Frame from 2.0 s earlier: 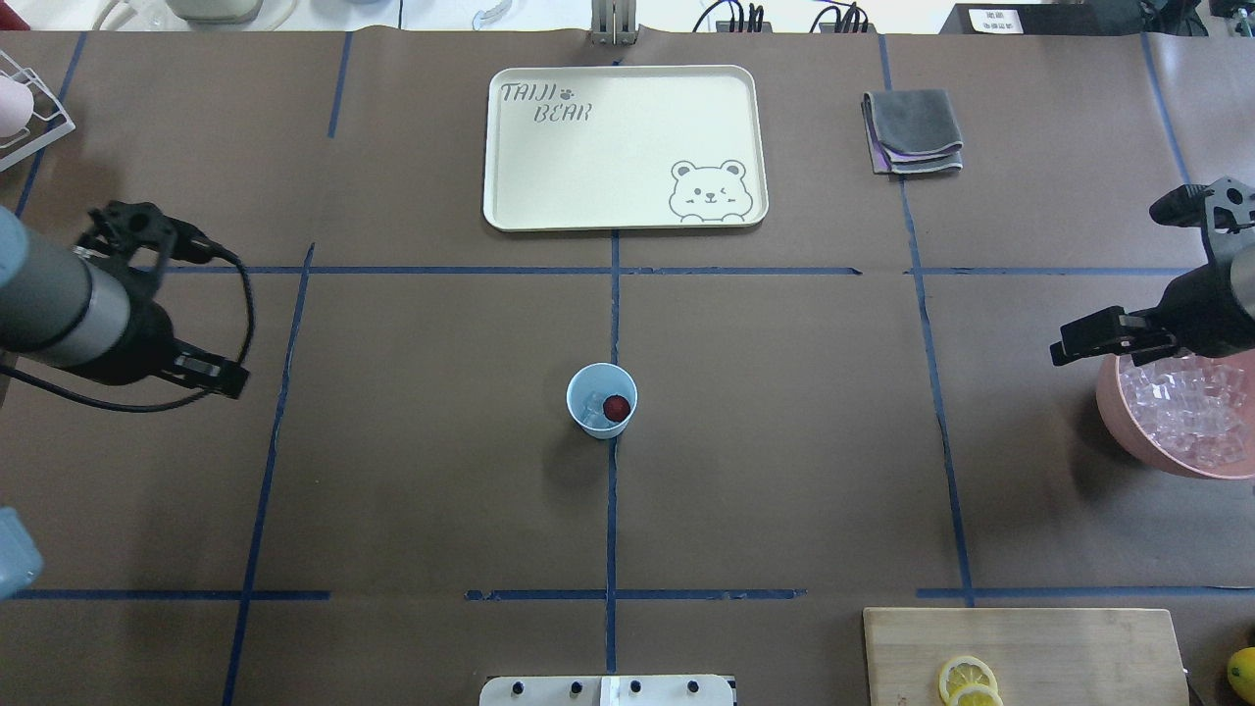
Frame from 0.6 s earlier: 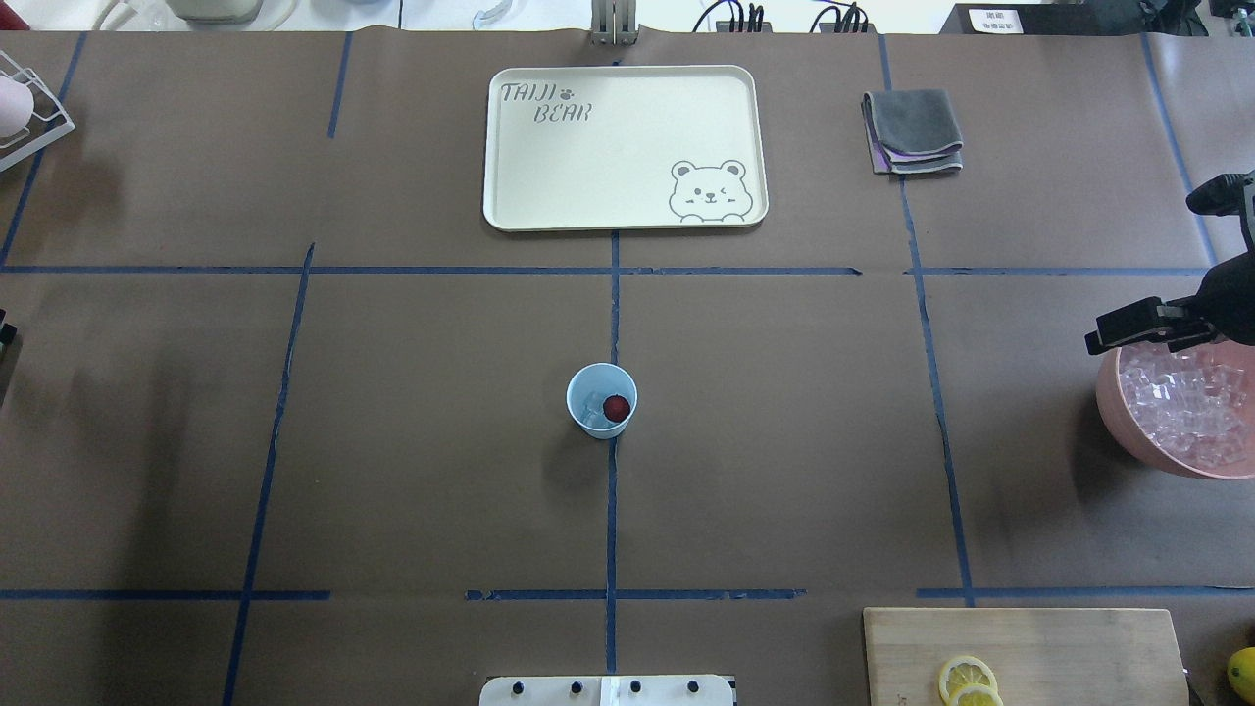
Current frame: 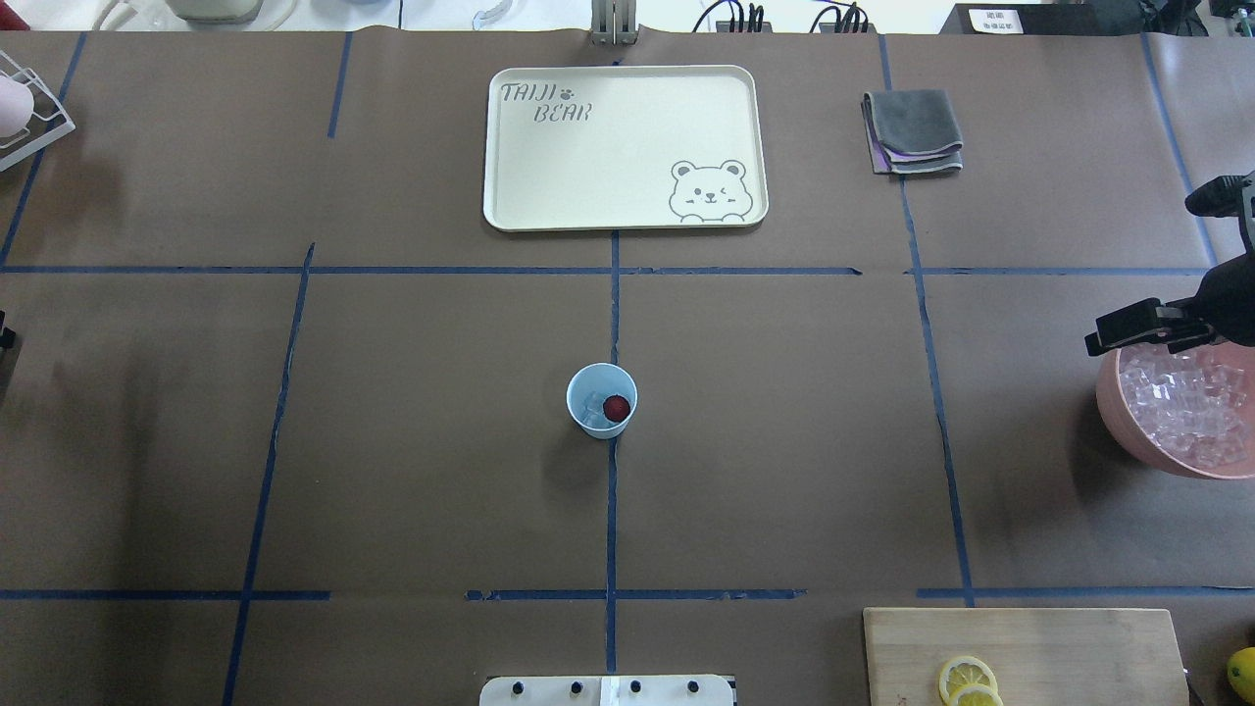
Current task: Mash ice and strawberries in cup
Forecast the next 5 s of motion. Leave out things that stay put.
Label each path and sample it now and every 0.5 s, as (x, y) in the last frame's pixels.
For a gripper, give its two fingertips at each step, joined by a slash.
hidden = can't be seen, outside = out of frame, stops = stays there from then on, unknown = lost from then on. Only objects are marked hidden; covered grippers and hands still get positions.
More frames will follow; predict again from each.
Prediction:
steel muddler with black tip: (2, 365) (2, 365) (2, 365) (25, 360) (112, 334) (292, 284) (492, 280) (596, 283) (607, 308) (617, 332) (625, 348)
robot's left gripper: outside/(8, 342) outside/(20, 358) outside/(24, 367) (11, 355)/(32, 355) (122, 280)/(140, 283) (320, 230)/(337, 240) (527, 215)/(546, 232) (623, 242)/(645, 260) (628, 283)/(650, 301) (633, 295)/(655, 313) (632, 310)/(652, 328)

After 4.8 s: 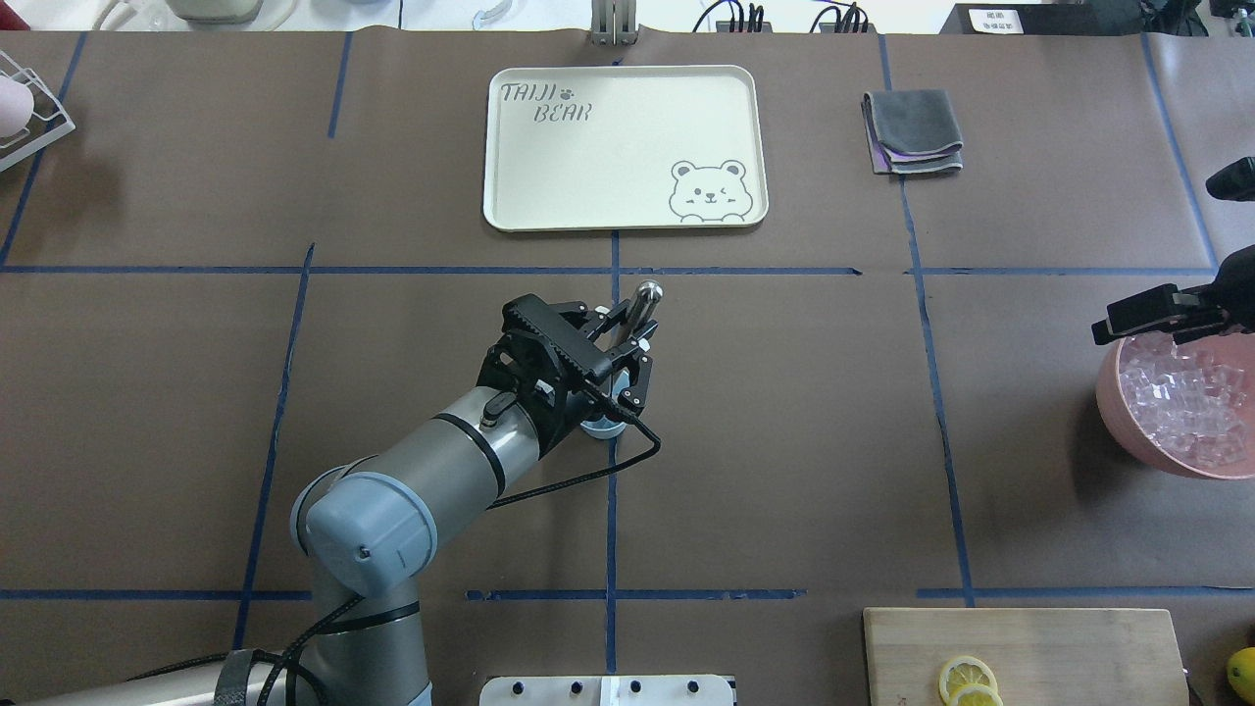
steel muddler with black tip: (624, 347) (627, 351) (638, 330) (563, 251) (386, 221) (154, 248) (4, 326) (0, 363) stops
robot's left gripper: (632, 308)/(652, 325) (634, 316)/(655, 333) (656, 287)/(679, 306) (592, 193)/(616, 211) (398, 167)/(422, 184) (171, 191)/(195, 203) (2, 292)/(29, 298) outside/(12, 358) outside/(15, 365) outside/(34, 354) outside
robot's right gripper: (1097, 336)/(1171, 335) (1097, 336)/(1171, 336) (1097, 336)/(1171, 336) (1097, 336)/(1172, 336) (1099, 336)/(1174, 336) (1104, 335)/(1180, 335) (1141, 333)/(1219, 337) (1244, 319)/outside outside outside outside

